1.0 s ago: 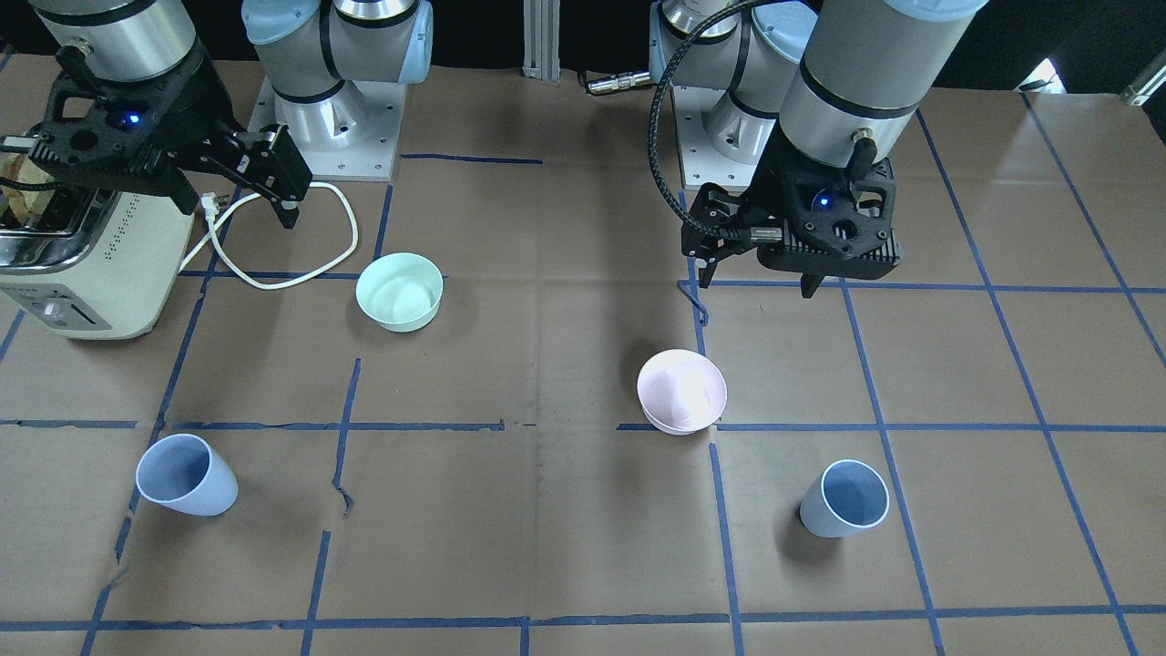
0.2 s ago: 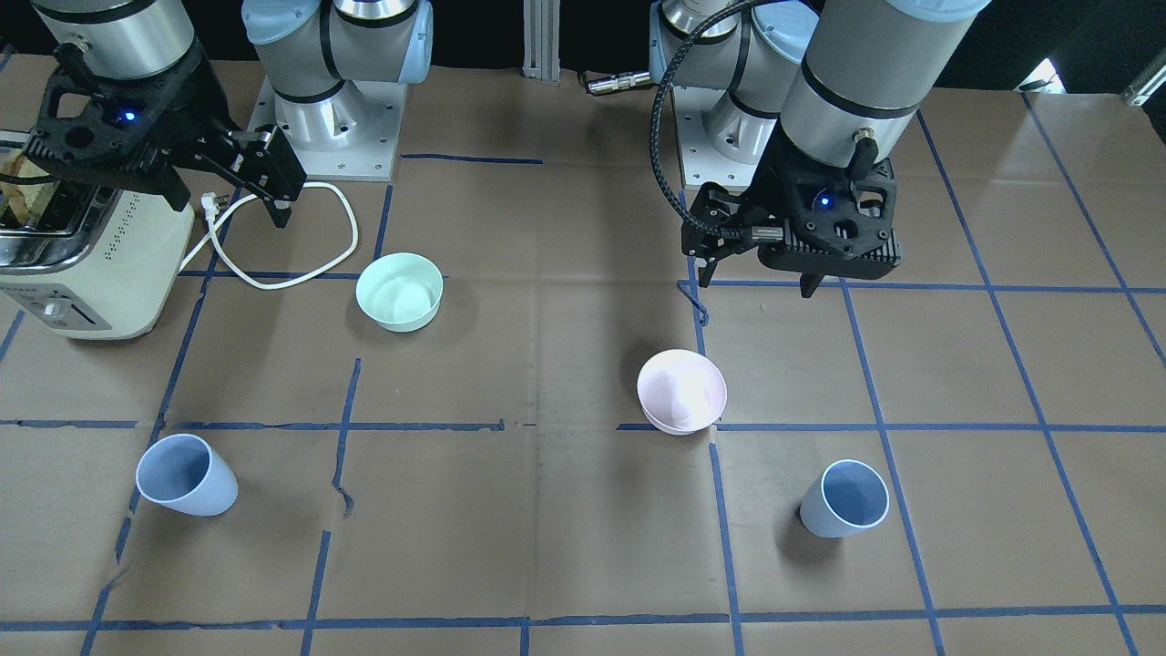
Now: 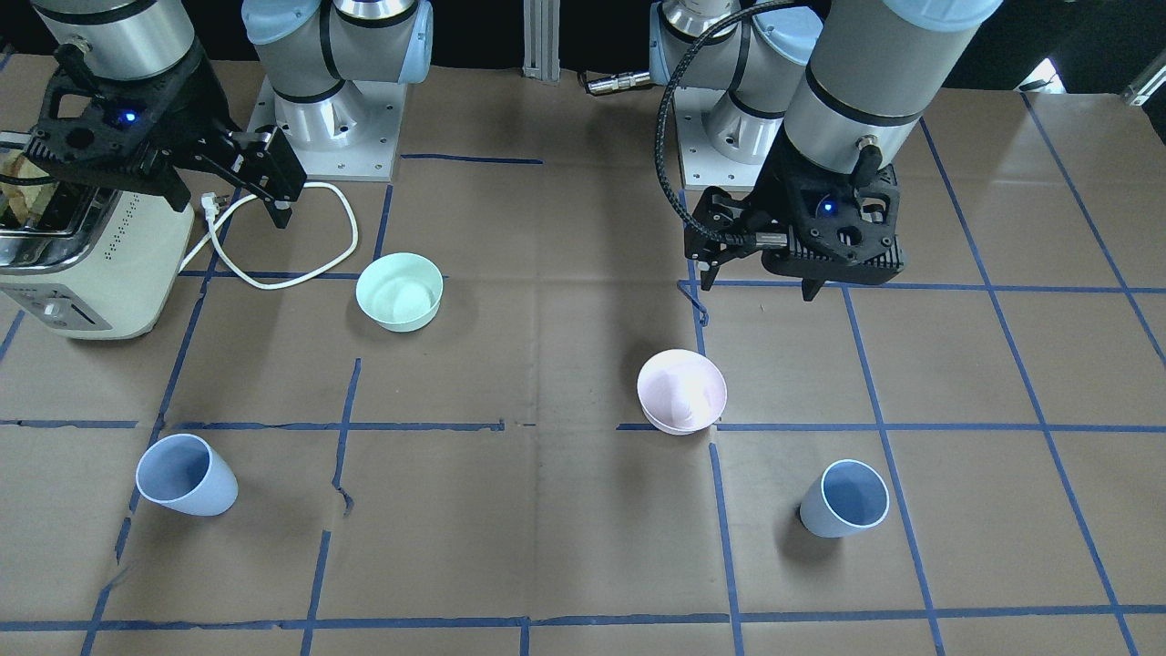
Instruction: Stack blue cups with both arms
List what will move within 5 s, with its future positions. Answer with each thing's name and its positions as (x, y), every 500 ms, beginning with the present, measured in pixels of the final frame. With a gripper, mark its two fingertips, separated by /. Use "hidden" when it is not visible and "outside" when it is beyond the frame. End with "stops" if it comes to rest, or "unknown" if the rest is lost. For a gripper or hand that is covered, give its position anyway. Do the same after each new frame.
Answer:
blue cup: (843, 499) (843, 499) (843, 499) (843, 499) (843, 499) (822, 506) (795, 515) (661, 524) (583, 525) (552, 523) (528, 521)
blue cup: (186, 476) (186, 476) (186, 476) (186, 476) (186, 476) (186, 476) (186, 476) (186, 476) (154, 447) (108, 405) (88, 380)
robot's left gripper: (803, 295)/(711, 285) (836, 359)/(751, 353) (862, 444)/(783, 438) (857, 475)/(782, 470) (848, 487)/(779, 483) (825, 491)/(794, 490) (795, 499)/(792, 499) (632, 505)/(629, 505) (507, 502)/(504, 501) (504, 497)/(501, 496) (530, 501)/(490, 492)
robot's right gripper: (283, 223)/(190, 207) (284, 223)/(191, 207) (235, 247)/(139, 233) (110, 365)/(9, 355) (133, 442)/(41, 441) (169, 460)/(87, 458) (189, 457)/(112, 455) (178, 461)/(129, 460) (135, 471)/(131, 471) (64, 439)/(60, 439) (19, 360)/(14, 359)

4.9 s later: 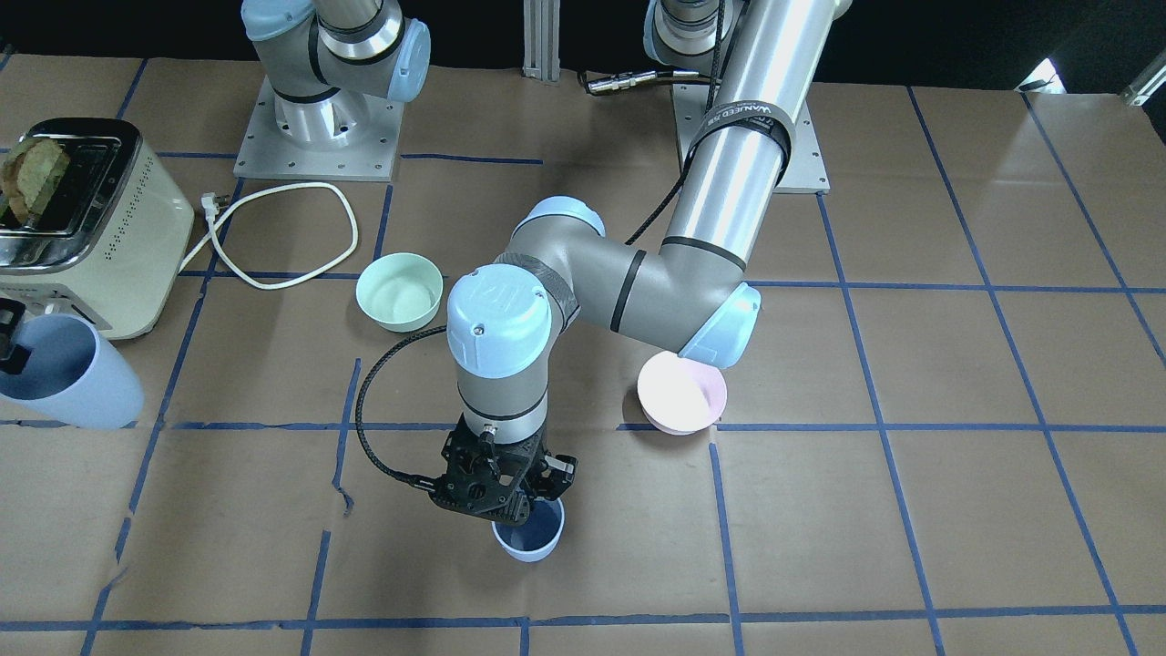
blue cup: (71, 372) (149, 409) (226, 446) (343, 466) (476, 473) (523, 478) (534, 487) (531, 496) (528, 505) stops
robot's left gripper: (525, 501)/(497, 494) (549, 483)/(470, 464) (648, 394)/(554, 377) (751, 304)/(657, 296) (806, 267)/(716, 266) (811, 262)/(722, 262) (815, 262)/(726, 262) (815, 260)/(725, 260) (796, 265)/(707, 262) (790, 272)/(698, 268) (813, 273)/(719, 271)
robot's right gripper: (21, 370)/(17, 369) (68, 370)/(63, 369) (159, 428)/(154, 428) (314, 466)/(309, 465) (448, 451)/(444, 449) (498, 457)/(494, 456) (501, 468)/(498, 466) (502, 477)/(498, 476) (511, 495)/(478, 484) (443, 468)/(357, 439) (303, 325)/(205, 307)

